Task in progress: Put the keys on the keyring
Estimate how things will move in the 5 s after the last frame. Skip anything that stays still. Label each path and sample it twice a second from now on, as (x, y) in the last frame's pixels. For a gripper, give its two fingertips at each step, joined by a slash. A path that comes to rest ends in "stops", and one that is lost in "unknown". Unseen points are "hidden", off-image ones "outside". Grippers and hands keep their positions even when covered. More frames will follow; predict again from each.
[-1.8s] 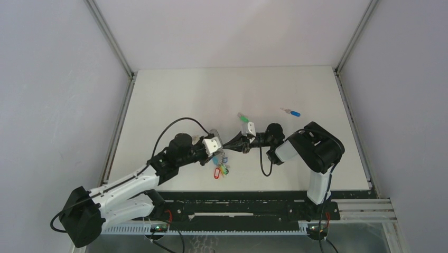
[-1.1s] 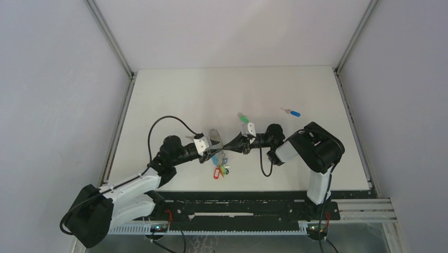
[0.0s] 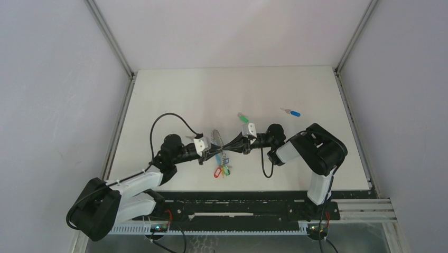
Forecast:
key with blue tag: (291, 112) (291, 112) (291, 112) (291, 112) hidden hidden (291, 112) (291, 112) (290, 112) (284, 116) (260, 133)
robot's right gripper: (222, 147)/(222, 147) (221, 149)/(221, 148) (225, 148)/(224, 140) (238, 129)/(244, 114) (257, 117)/(264, 116) (278, 96)/(292, 96) (289, 108)/(296, 107) (289, 111)/(294, 109) (289, 112)/(292, 111) (284, 113)/(284, 113) (259, 131)/(259, 131)

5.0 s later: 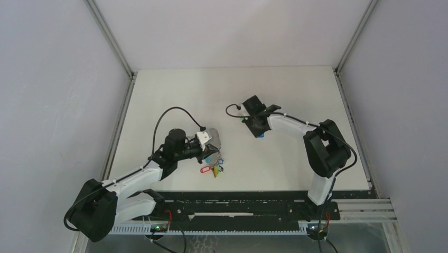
key with blue tag: (258, 134) (259, 151) (257, 155) (254, 152) stops
robot's right gripper: (258, 133)/(258, 133) (259, 151)/(259, 151) (257, 155)/(258, 155) (250, 148)/(251, 148) (245, 145)/(254, 137) (248, 135)/(266, 124) (246, 126)/(265, 114) (244, 134)/(258, 124) (250, 145)/(256, 140) (248, 146)/(252, 143) (247, 148)/(249, 146)

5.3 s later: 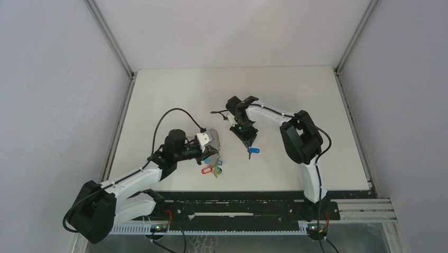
key with blue tag: (253, 152) (253, 152) (253, 152) (250, 149) (247, 145) (242, 145) (237, 152) (231, 155) (228, 159) stops
robot's right gripper: (248, 147)/(250, 146) (248, 150)/(250, 149) (250, 149)/(250, 149) (250, 144)/(251, 144) (247, 140)/(247, 140) (241, 143)/(241, 143) (237, 151)/(237, 150) (230, 153)/(230, 153) stops

